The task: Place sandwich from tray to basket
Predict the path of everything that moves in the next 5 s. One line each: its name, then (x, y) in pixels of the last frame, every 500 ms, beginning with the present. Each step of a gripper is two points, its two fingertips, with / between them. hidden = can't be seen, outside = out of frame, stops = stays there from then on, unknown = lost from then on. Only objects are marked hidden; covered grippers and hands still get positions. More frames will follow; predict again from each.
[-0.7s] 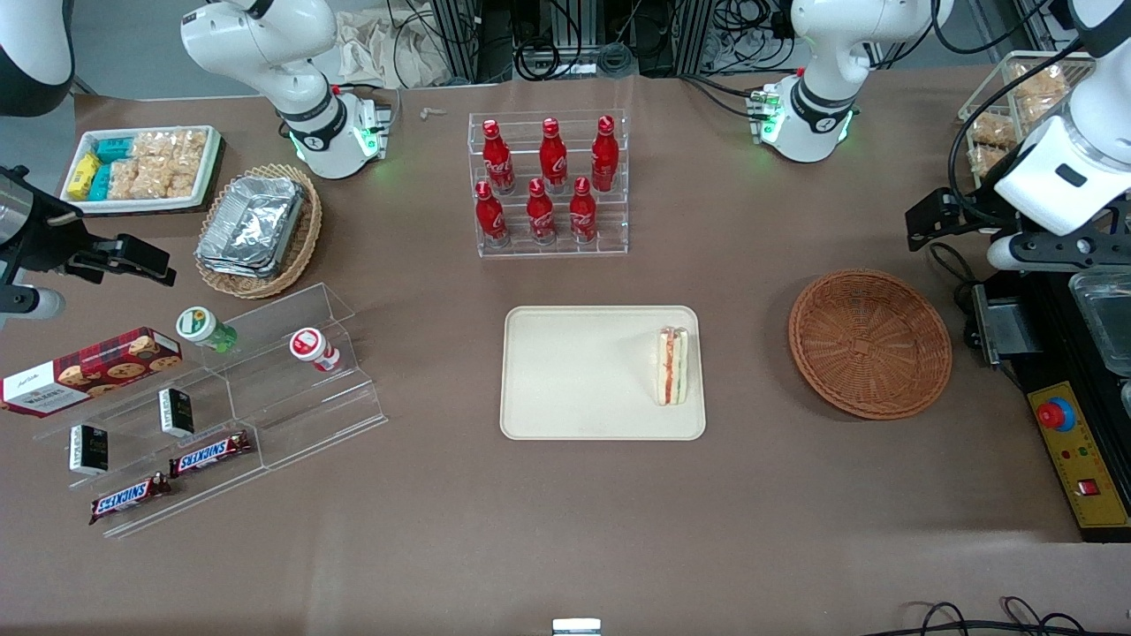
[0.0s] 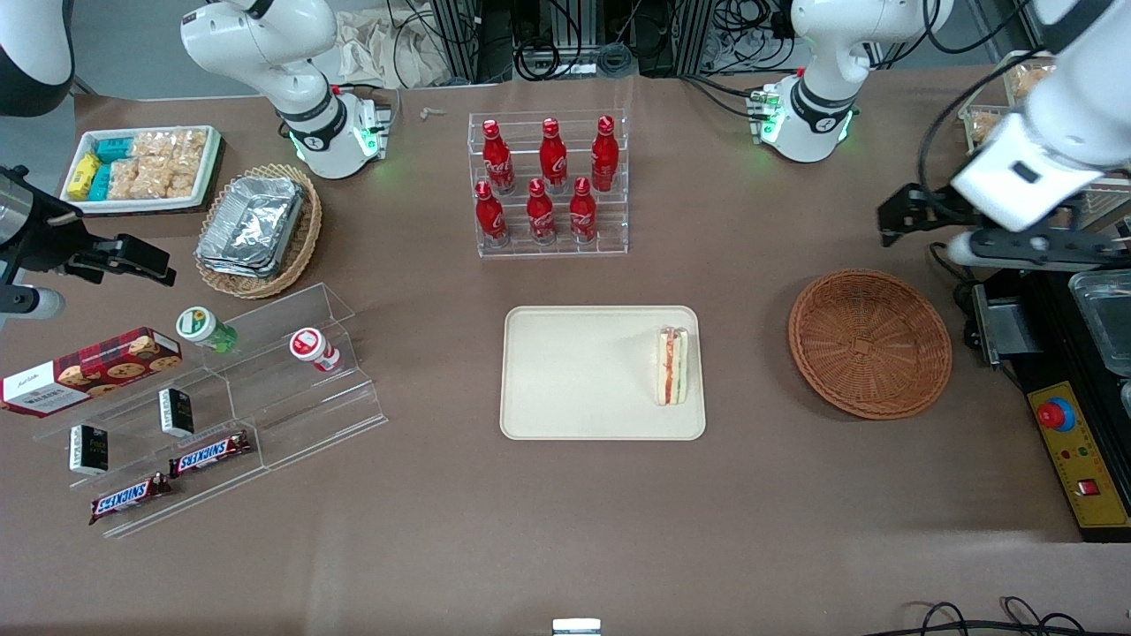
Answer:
gripper: (886, 242)/(960, 245) (774, 241)/(844, 244) (696, 265)/(761, 262) (670, 313)/(730, 306) (656, 323)/(711, 317) (652, 330)/(704, 325) (651, 339)/(701, 335) (648, 341)/(696, 338) (646, 349)/(694, 346) stops

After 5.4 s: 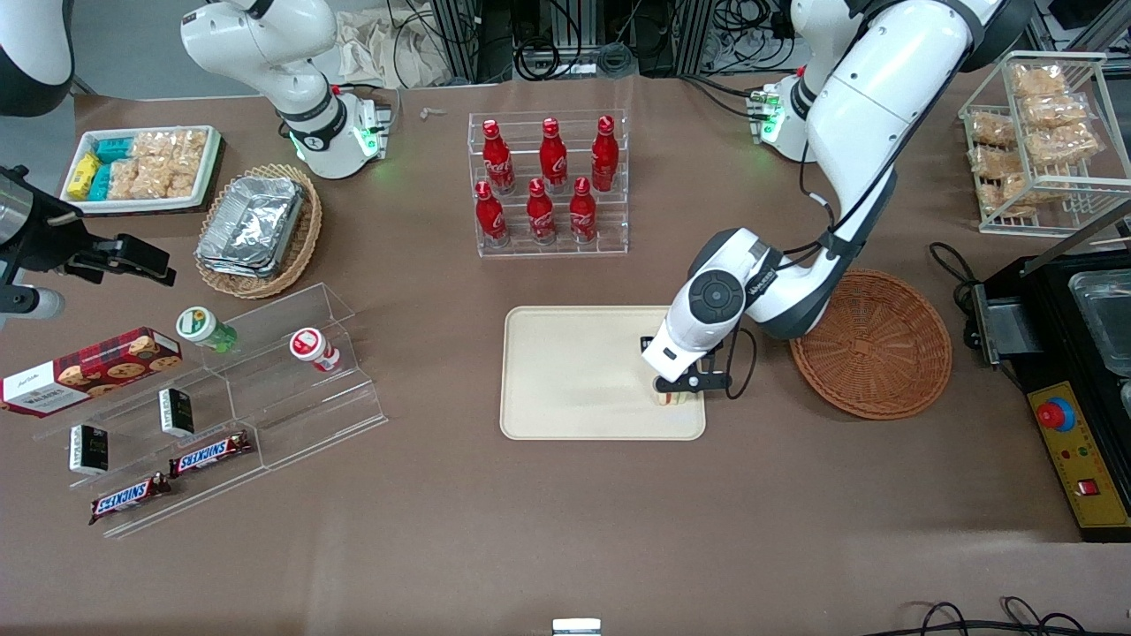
triangular sandwich: (672, 366) (690, 358) (708, 351) (740, 340) (811, 341) (874, 343) stops
gripper: (657, 356)/(689, 353) (668, 361)/(678, 359) (695, 340)/(705, 337) (738, 330)/(747, 325) (814, 338)/(822, 331) (866, 341)/(871, 333) (878, 338)/(882, 331) (870, 343)/(874, 336) (864, 350)/(878, 330) (865, 357)/(891, 319) (888, 314)/(931, 284)

